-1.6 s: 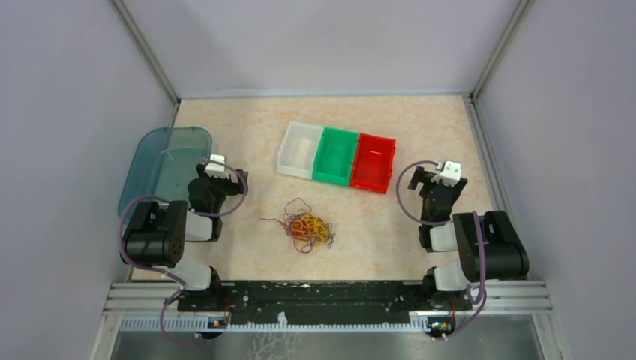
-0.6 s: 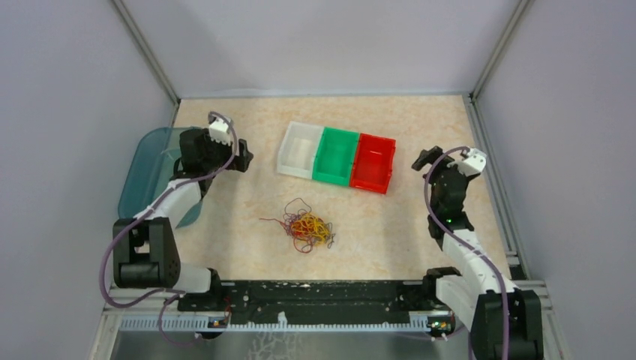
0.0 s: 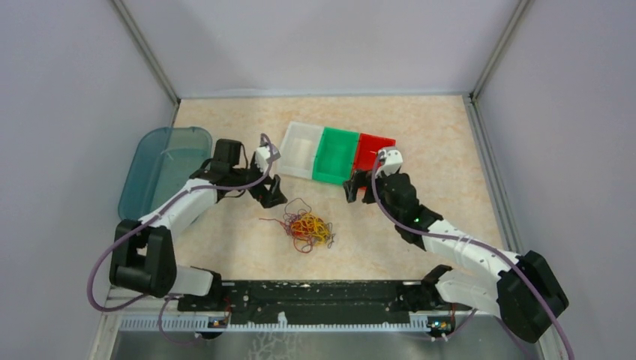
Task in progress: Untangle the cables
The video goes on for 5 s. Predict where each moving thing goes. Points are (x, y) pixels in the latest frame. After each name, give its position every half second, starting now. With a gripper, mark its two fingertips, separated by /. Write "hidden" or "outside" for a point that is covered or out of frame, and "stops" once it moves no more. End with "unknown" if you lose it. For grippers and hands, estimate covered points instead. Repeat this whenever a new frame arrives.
dark purple cable: (301, 217) (301, 217) (301, 217) (302, 215) (303, 209) (305, 203) (297, 184) (285, 160) (288, 165) (281, 144) (257, 116)
dark purple cable: (316, 232) (316, 232) (316, 232) (317, 234) (319, 239) (321, 243) (300, 226) (270, 197) (281, 206) stops
tangle of red and yellow cables: (306, 230) (306, 230) (306, 230) (307, 232) (310, 237) (312, 241) (298, 221) (279, 192) (292, 208) (290, 213) (285, 215)
robot's left gripper: (273, 183)/(286, 199) (285, 194)/(294, 210) (291, 199)/(294, 204) (298, 186)/(298, 186) (299, 186)/(299, 186) (296, 157)/(296, 157) (290, 136)/(290, 136) (286, 121)/(286, 121) (283, 126)/(283, 126) (272, 95)/(272, 95) (222, 24)/(222, 24)
robot's right gripper: (344, 182)/(371, 177) (347, 188)/(371, 185) (341, 196)/(362, 191) (321, 199)/(343, 189) (298, 191)/(321, 178) (286, 197)/(305, 181) (277, 196)/(290, 186) (272, 189)/(284, 182) (277, 182)/(287, 175) (272, 195)/(280, 190) (270, 197)/(278, 193)

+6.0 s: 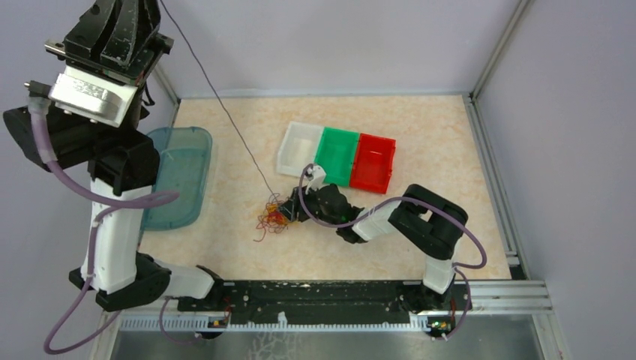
dark purple cable: (207, 80) (197, 91) (223, 107) (258, 107) (280, 102) (290, 95) (293, 85) (300, 90) (305, 108) (302, 126) (296, 133)
robot's left gripper: outside outside outside outside outside outside outside outside outside (276, 62)/(276, 62) (265, 79)/(265, 79)
robot's right gripper: (277, 208)/(285, 205) (289, 215)/(298, 212) (292, 209)/(305, 204) (290, 180)/(307, 172) (311, 161)/(329, 158) (321, 161)/(339, 159) (326, 164)/(344, 163) (330, 167)/(349, 167) (334, 168)/(351, 168) stops

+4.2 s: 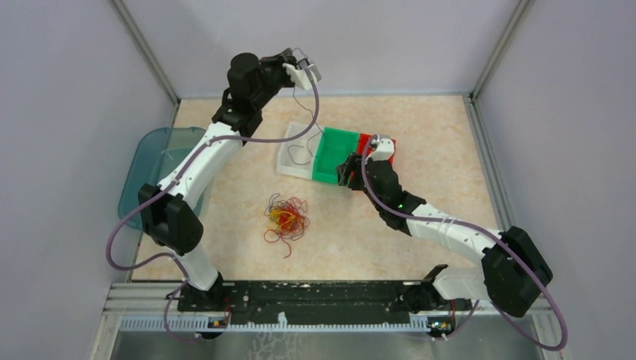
dark purple cable: (305, 122) (299, 129) (294, 136) (294, 136) (295, 135) (297, 140) (297, 150) (297, 152) stops
robot's left gripper: (288, 49)/(288, 49) (266, 73)/(266, 73) (276, 71)/(276, 71) (283, 69)/(283, 69) (282, 73)/(282, 73) (284, 87)/(284, 87) (287, 117)/(287, 117) (290, 119)/(290, 119) (299, 135)/(299, 135) (296, 131)/(306, 145) (292, 110)/(307, 131)
robot's right gripper: (338, 167)/(355, 167) (338, 166)/(355, 167) (329, 168)/(341, 169) (293, 144)/(308, 145) (293, 131)/(294, 131) (303, 127)/(303, 127) (318, 136)/(318, 136) (344, 123)/(349, 124) (355, 134)/(361, 136) (358, 146)/(363, 148) (354, 149)/(359, 150)

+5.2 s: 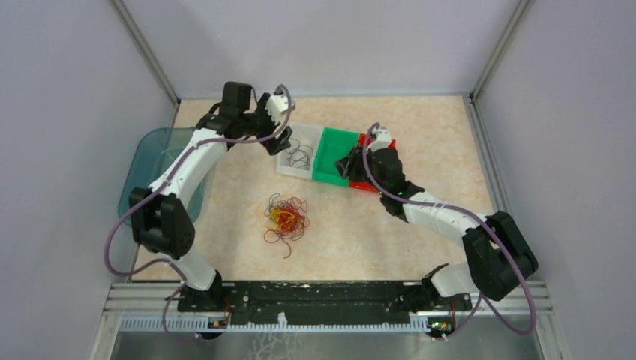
dark purple cable: (278, 210) (278, 210) (278, 210) (280, 208) (283, 206) (286, 203) (292, 196) (297, 188) (298, 181) (295, 155) (283, 125)
tangle of red and yellow cables: (286, 221) (286, 221) (286, 221) (288, 221) (290, 221) (293, 222) (295, 222) (298, 222) stops
robot's left gripper: (276, 123)/(290, 145) (263, 181)/(271, 198) (269, 187)/(275, 195) (271, 197)/(274, 200) (280, 187)/(280, 187) (292, 184)/(292, 184) (298, 169)/(298, 169) (302, 159)/(302, 159) (302, 147)/(302, 147) (298, 108)/(298, 108) (256, 50)/(256, 50)
robot's right gripper: (335, 163)/(344, 163) (300, 198)/(310, 195) (301, 192)/(312, 189) (304, 189)/(313, 187) (303, 187)/(313, 185) (298, 185)/(312, 179) (298, 188)/(311, 181) (297, 182)/(310, 176) (287, 177)/(302, 172) (284, 177)/(299, 173) (290, 190)/(304, 187)

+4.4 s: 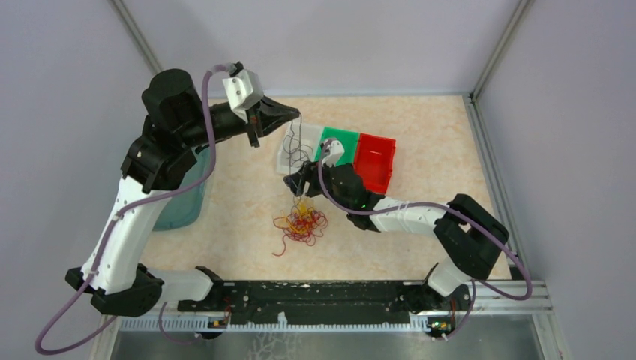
dark purple cable: (296, 159) (284, 129) (272, 98) (254, 81) (241, 66) (259, 79) (258, 79) (235, 72) (247, 72) (300, 107) (303, 124)
tangle of red and yellow cables: (302, 225) (301, 224) (300, 224) (297, 228) (295, 232) (292, 233) (294, 229) stops
robot's left gripper: (299, 112)/(299, 112) (261, 53)/(261, 53) (230, 26)/(230, 26) outside outside outside outside outside outside (281, 37)/(281, 37) (300, 64)/(300, 64)
robot's right gripper: (285, 178)/(299, 174) (290, 190)/(304, 187) (296, 197)/(303, 196) (304, 208)/(304, 208) (303, 217)/(304, 217) (295, 199)/(313, 189) (282, 190)/(289, 184) (284, 196)/(284, 196) (294, 208)/(302, 204) (333, 196)/(350, 194) (340, 193)/(356, 193)

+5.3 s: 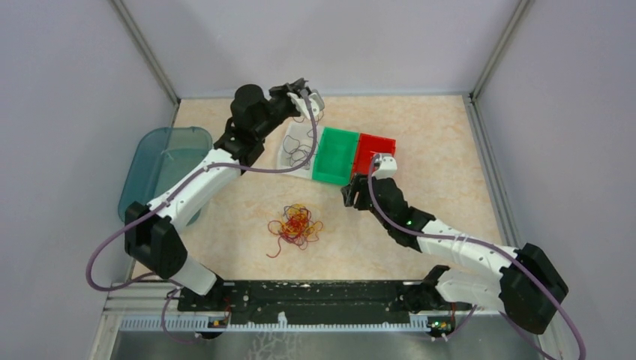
dark purple cable: (302, 131) (301, 137) (301, 144) stops
robot's left gripper: (302, 80)/(302, 80) (298, 83)/(298, 83) (302, 108)/(302, 108) (304, 122)/(304, 122) (308, 130)/(308, 130) (300, 133)/(302, 136) (297, 113)/(308, 137) (273, 143)/(284, 167) (268, 199)/(270, 223) (284, 188)/(283, 212) (293, 196)/(291, 208)
robot's right gripper: (342, 188)/(358, 188) (344, 187)/(360, 186) (345, 187)/(361, 187) (347, 188)/(363, 188) (347, 186)/(365, 188) (345, 186)/(365, 188) (341, 185)/(361, 186) (319, 191)/(337, 185) (302, 211)/(317, 203) (306, 205)/(320, 200) (317, 200)/(330, 198)

